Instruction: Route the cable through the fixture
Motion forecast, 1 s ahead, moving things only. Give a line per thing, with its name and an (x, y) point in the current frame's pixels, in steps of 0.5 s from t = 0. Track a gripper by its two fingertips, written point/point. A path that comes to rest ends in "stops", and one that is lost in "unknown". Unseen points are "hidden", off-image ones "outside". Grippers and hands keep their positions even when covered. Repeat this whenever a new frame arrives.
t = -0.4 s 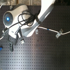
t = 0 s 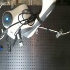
robot gripper: (17, 27)/(19, 28) (20, 31)/(22, 32) (15, 29)/(17, 30)

